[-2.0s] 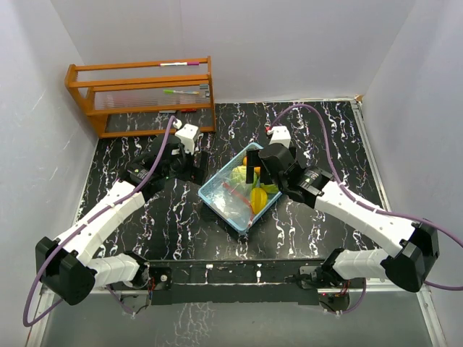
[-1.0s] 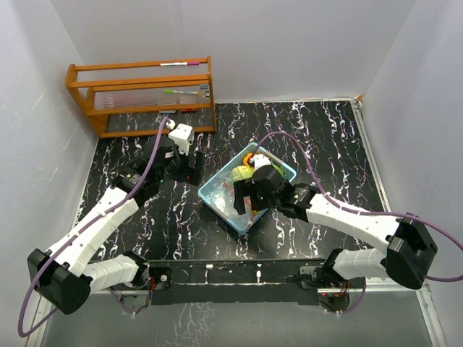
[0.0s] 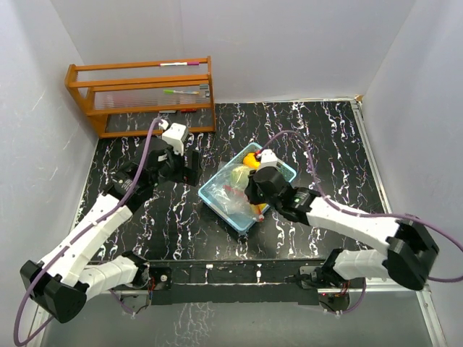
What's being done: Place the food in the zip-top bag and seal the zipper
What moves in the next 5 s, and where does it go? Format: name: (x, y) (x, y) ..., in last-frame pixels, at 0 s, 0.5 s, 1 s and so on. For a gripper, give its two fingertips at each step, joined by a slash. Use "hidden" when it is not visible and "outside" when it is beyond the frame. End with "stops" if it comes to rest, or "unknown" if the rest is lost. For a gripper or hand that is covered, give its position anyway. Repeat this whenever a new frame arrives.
clear zip-top bag with red zipper: (234, 190) (256, 162) (266, 146) (267, 133) (260, 132) (260, 135) (260, 135) (262, 134) (263, 133) (265, 134) (267, 134)
robot's left gripper: (177, 162)/(203, 170) (189, 158)/(211, 165) (205, 173)/(217, 179) (211, 178)/(218, 187) (223, 159)/(242, 182) (221, 146)/(244, 167) (223, 149)/(245, 171) (228, 153)/(247, 173) (227, 146)/(246, 163) (227, 143)/(247, 159) (229, 143)/(248, 158)
robot's right gripper: (246, 190)/(247, 190) (274, 156)/(275, 156) (280, 145)/(281, 146) (282, 123)/(283, 124) (275, 123)/(275, 124) (277, 126)/(278, 127) (276, 127)/(276, 128) (281, 122)/(282, 123) (280, 123)/(281, 124) (282, 124)/(283, 125) (285, 124)/(286, 125)

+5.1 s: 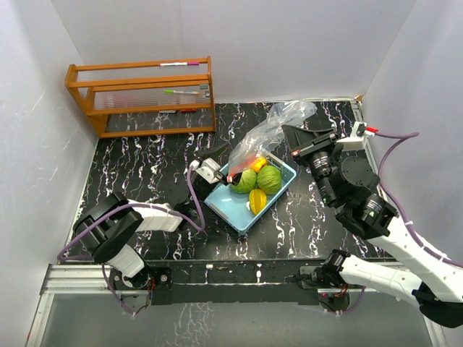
clear zip-top bag with red zipper: (267, 134) (265, 134) (263, 133) (262, 134) (262, 136) (263, 139) (249, 143) (230, 156) (220, 153) (219, 136) (209, 142)
robot's left gripper: (229, 144)/(248, 158) (228, 151)/(246, 165) (231, 146)/(249, 160) (233, 147)/(249, 160) (236, 139)/(250, 149) (236, 144)/(237, 145) (224, 142)/(226, 143) (203, 141)/(205, 142) (199, 155)/(200, 155) (194, 140)/(195, 140) (194, 176)/(196, 176)
robot's right gripper: (284, 125)/(285, 125) (282, 123)/(283, 124) (279, 123)/(280, 124) (279, 123)/(280, 124) (279, 130)/(280, 131) (288, 137)/(289, 138) (278, 143)/(295, 155) (276, 159)/(301, 158) (241, 160)/(257, 151) (229, 158)/(234, 155) (215, 142)/(227, 136)

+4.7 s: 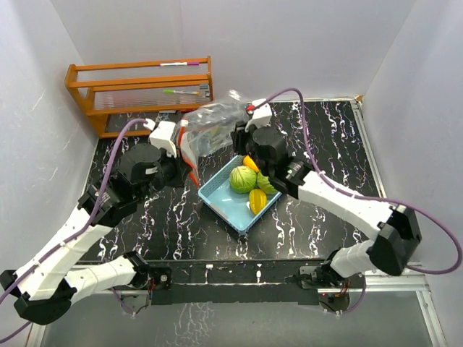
clear zip-top bag with red zipper: (211, 131) (207, 152) (213, 152) (215, 151) (215, 150) (218, 142) (200, 130) (175, 126) (194, 146) (212, 162) (212, 163)
robot's left gripper: (190, 165)/(191, 165) (200, 174)/(201, 174) (209, 171)/(210, 171) (212, 172)/(213, 172) (208, 173)/(210, 174) (185, 171)/(186, 171) (176, 157)/(178, 157) (152, 157)/(154, 158) (172, 174)/(173, 175) (178, 174)/(179, 174) (178, 174)/(180, 174)
robot's right gripper: (231, 133)/(239, 131) (219, 165)/(229, 154) (208, 184)/(216, 166) (209, 182)/(215, 170) (216, 168)/(217, 167) (245, 154)/(246, 154) (241, 167)/(249, 166) (232, 165)/(254, 159) (256, 176)/(283, 176) (259, 181)/(282, 181) (270, 176)/(276, 176)

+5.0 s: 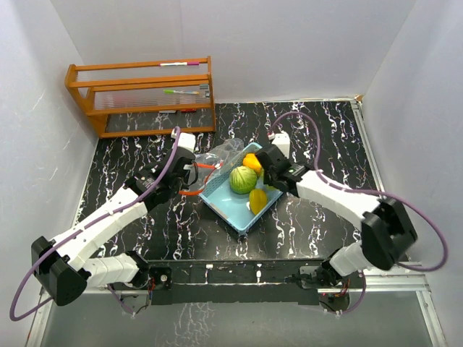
clear zip-top bag with red zipper: (212, 163) (221, 161) (223, 156) (219, 150) (205, 143) (200, 142) (212, 151) (213, 157) (215, 156) (212, 151) (208, 155)
green cabbage: (272, 177) (237, 183) (220, 186) (207, 186) (200, 177) (217, 188) (234, 206) stops
robot's left gripper: (178, 174)/(180, 174) (188, 166)/(189, 166) (192, 160)/(194, 160) (190, 160)/(192, 160) (186, 160)/(187, 160) (194, 170)/(195, 170) (199, 174)/(200, 174) (206, 177)/(207, 177) (208, 177)/(209, 177) (198, 175)/(199, 175) (183, 168)/(185, 168)
robot's right gripper: (270, 176)/(276, 176) (239, 178)/(245, 173) (220, 207)/(223, 199) (208, 189)/(213, 182) (204, 184)/(211, 175) (224, 165)/(225, 164) (221, 185)/(238, 174) (228, 200)/(247, 192) (214, 170)/(233, 161) (228, 157)/(250, 156) (239, 165)/(260, 162)

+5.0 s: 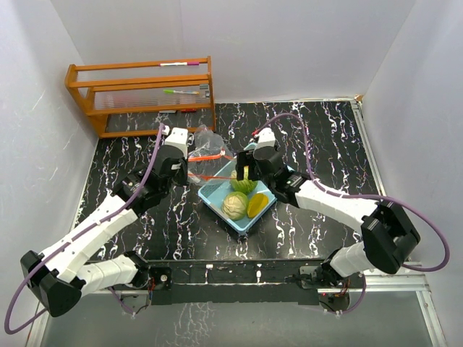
clear zip-top bag with red zipper: (208, 155) (203, 150) (202, 146) (206, 147) (205, 147) (208, 149) (207, 152) (202, 156) (201, 159) (200, 162) (200, 163)
green cabbage: (235, 205) (235, 205) (235, 205) (234, 205) (235, 202) (226, 192) (214, 174) (211, 161) hidden hidden hidden
robot's left gripper: (183, 168)/(184, 168) (184, 168)/(186, 168) (185, 168)/(186, 168) (186, 168)/(188, 169) (186, 169)/(188, 170) (188, 170)/(190, 170) (193, 173)/(195, 173) (196, 175)/(197, 175) (194, 174)/(195, 174) stops
robot's right gripper: (237, 166)/(258, 163) (226, 178)/(244, 164) (227, 206)/(243, 194) (224, 203)/(244, 194) (237, 200)/(242, 198) (226, 185)/(233, 180) (213, 165)/(221, 160) (204, 154)/(221, 149) (207, 160)/(230, 149) (232, 174)/(257, 169) (235, 174)/(255, 171)

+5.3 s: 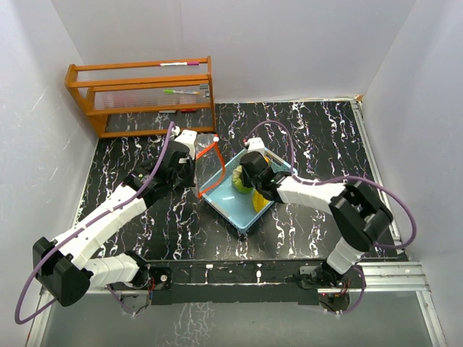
green cabbage: (245, 179) (241, 169) (219, 172) (205, 166) (198, 176) stops
orange-yellow bell pepper: (258, 163) hidden hidden hidden (258, 164) hidden hidden hidden (244, 156) (225, 160) (207, 164)
robot's right gripper: (244, 175)/(248, 175) (240, 168)/(248, 165) (217, 174)/(225, 170) (198, 157)/(218, 151) (220, 151)/(244, 147) (244, 172)/(267, 165) (246, 165)/(268, 156) (250, 166)/(262, 161) (239, 161)/(254, 153) (217, 196)/(228, 185) (202, 168)/(216, 162)

